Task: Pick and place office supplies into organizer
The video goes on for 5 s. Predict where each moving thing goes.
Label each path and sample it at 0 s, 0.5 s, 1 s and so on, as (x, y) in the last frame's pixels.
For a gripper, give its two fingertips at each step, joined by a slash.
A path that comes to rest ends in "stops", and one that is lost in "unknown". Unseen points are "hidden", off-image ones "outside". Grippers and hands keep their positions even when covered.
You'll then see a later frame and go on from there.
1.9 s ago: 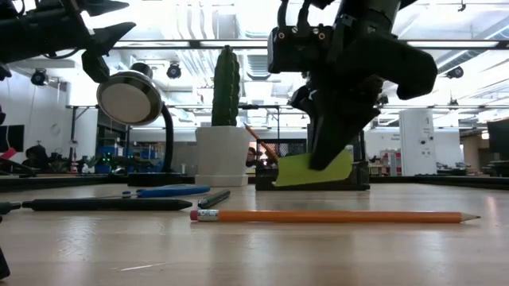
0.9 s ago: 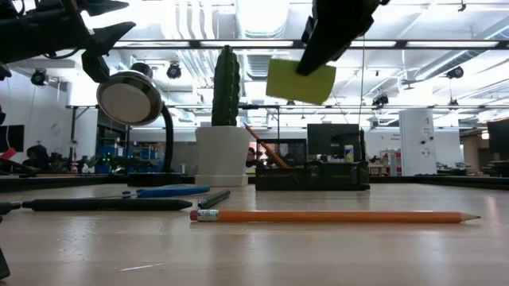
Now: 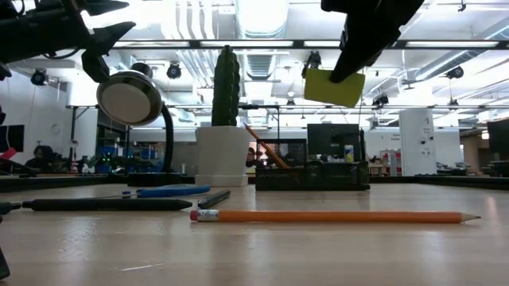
yellow sticky note pad: (334, 88) (336, 102) (339, 116) (341, 130) (339, 132) (338, 136) (337, 149) (335, 159) (335, 168) (337, 174) (339, 177)
robot's right gripper: (332, 84)/(332, 84) (339, 95)/(339, 95) (347, 122)/(347, 122) (342, 132)/(342, 132) (338, 133)/(338, 133) (338, 137)/(338, 137) (334, 152)/(334, 152) (332, 161)/(332, 161) (333, 173)/(333, 173) (333, 180)/(333, 180) (335, 185)/(335, 185)

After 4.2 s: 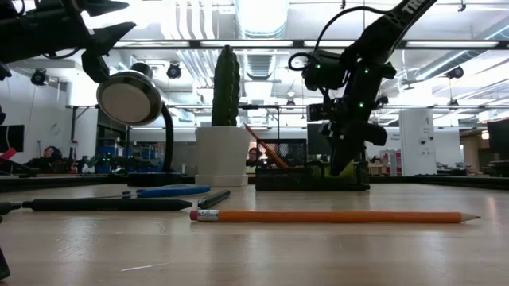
yellow sticky note pad: (336, 172) (338, 175) (340, 178) stops
robot's right gripper: (332, 176)/(332, 176) (335, 184)/(335, 184) (335, 185)/(335, 185) (336, 185)/(335, 185) (337, 185)/(334, 184) (333, 178)/(330, 176) (326, 160)/(325, 159) (327, 133)/(326, 134) (313, 109)/(311, 112) (316, 94)/(313, 99) (304, 49)/(300, 59)

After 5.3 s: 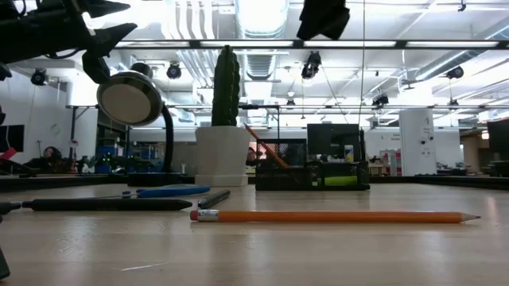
robot's right gripper: (305, 25)/(302, 39) outside/(299, 8) outside/(281, 4) (273, 43)/(269, 71) (281, 121)/(276, 134) (285, 156)/(280, 160) (326, 202)/(315, 198) (332, 219)/(320, 214) (330, 221)/(320, 217) (332, 228)/(324, 225) (343, 237)/(342, 237)

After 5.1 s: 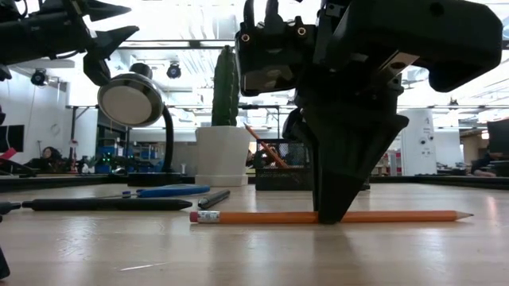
orange pencil: (331, 217) (344, 218) (357, 184) (310, 87) (277, 64) (260, 56) (265, 73) (269, 82) (273, 85) (276, 87) (275, 89)
robot's right gripper: (345, 238)/(344, 238) (345, 225)/(345, 225) (349, 185)/(348, 185) (306, 91)/(306, 92) (242, 41)/(242, 42) (250, 47)/(250, 47) (259, 69)/(259, 70) (263, 78)/(263, 79) (269, 83)/(269, 83) (273, 84)/(273, 84) (274, 77)/(274, 78)

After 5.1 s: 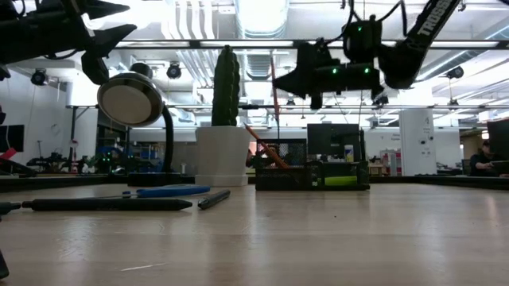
orange pencil: (274, 89) (270, 109) (272, 122) (275, 130) (273, 136) stops
robot's right gripper: (272, 83)/(272, 84) (267, 105)/(267, 105) (268, 118)/(268, 118) (271, 126)/(272, 126) (270, 132)/(270, 132) (270, 138)/(270, 139) (271, 139)/(271, 140) (271, 143)/(271, 143) (265, 134)/(265, 135) (269, 141)/(269, 141) (269, 138)/(269, 138)

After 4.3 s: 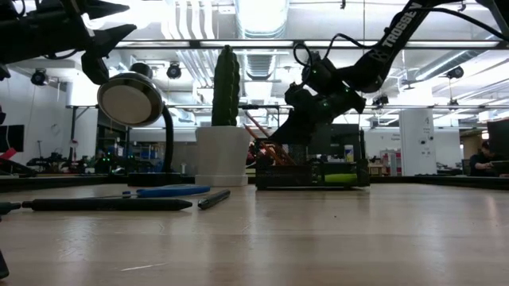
robot's left gripper: (132, 23)/(128, 9) (132, 23)/(128, 9) (132, 23)/(128, 9) (132, 23)/(128, 9) (132, 23)/(128, 9) (132, 23)/(128, 9) (132, 23)/(128, 9) (133, 25)/(130, 11) (134, 25)/(130, 11) outside (179, 6)/outside
robot's right gripper: (270, 141)/(270, 141) (269, 141)/(269, 141) (271, 138)/(271, 139) (272, 138)/(272, 139) (271, 136)/(272, 139) (271, 112)/(272, 117) (278, 49)/(277, 54) (322, 11)/(320, 16) (357, 22)/(355, 28) (360, 29)/(358, 33) (360, 28)/(358, 33)

